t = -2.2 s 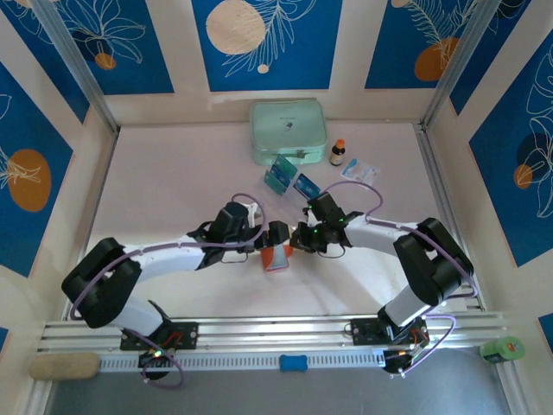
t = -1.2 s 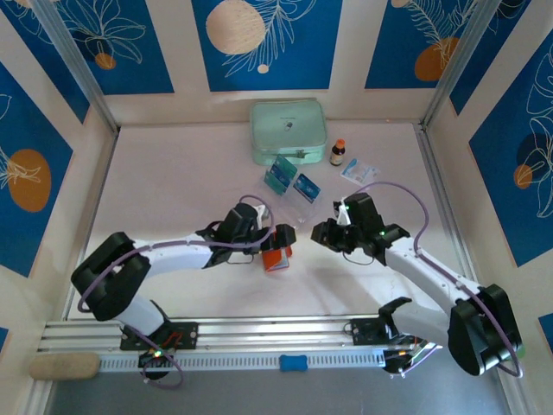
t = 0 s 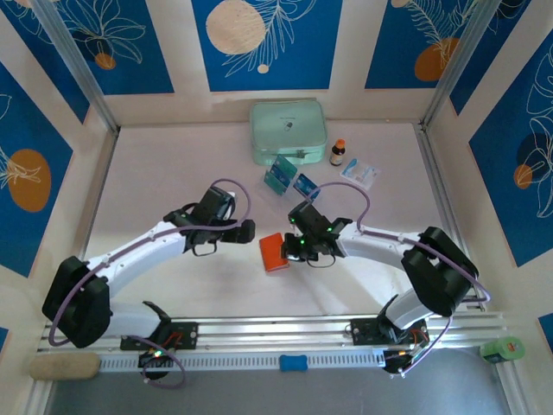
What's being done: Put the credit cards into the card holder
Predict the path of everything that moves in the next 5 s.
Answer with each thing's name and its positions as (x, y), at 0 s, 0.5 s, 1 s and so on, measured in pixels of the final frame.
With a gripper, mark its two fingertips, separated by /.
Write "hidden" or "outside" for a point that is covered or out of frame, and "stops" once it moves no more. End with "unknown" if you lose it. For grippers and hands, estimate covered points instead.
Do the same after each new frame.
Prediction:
robot's left gripper: (219, 228)/(249, 231) (231, 233)/(260, 242) (243, 242)/(271, 253) stops
robot's right gripper: (285, 255)/(285, 255) (286, 259)/(286, 259) (285, 259)/(285, 259) (293, 250)/(294, 250) (296, 246)/(301, 247) (288, 243)/(294, 244) (292, 245)/(292, 245) (287, 244)/(288, 244) (283, 247)/(283, 247) (282, 248)/(282, 248) (288, 249)/(289, 249)

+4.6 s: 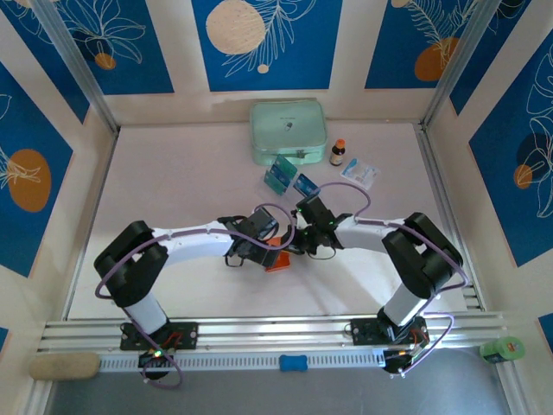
robot's left gripper: (242, 244)/(269, 256) (242, 244)/(269, 256) (242, 244)/(269, 256) (242, 244)/(269, 256) (242, 244)/(269, 256) (242, 244)/(269, 256) (241, 243)/(268, 256) (233, 214)/(264, 223) (173, 210)/(207, 210) (140, 210)/(173, 205) (152, 205)/(183, 204)
robot's right gripper: (283, 248)/(283, 248) (289, 248)/(289, 248) (286, 249)/(287, 249) (285, 250)/(285, 250) (285, 251)/(285, 251) (286, 252)/(286, 252) (281, 249)/(288, 252) (301, 227)/(312, 234) (349, 213)/(371, 224) (384, 201)/(412, 215) (372, 196)/(400, 206)

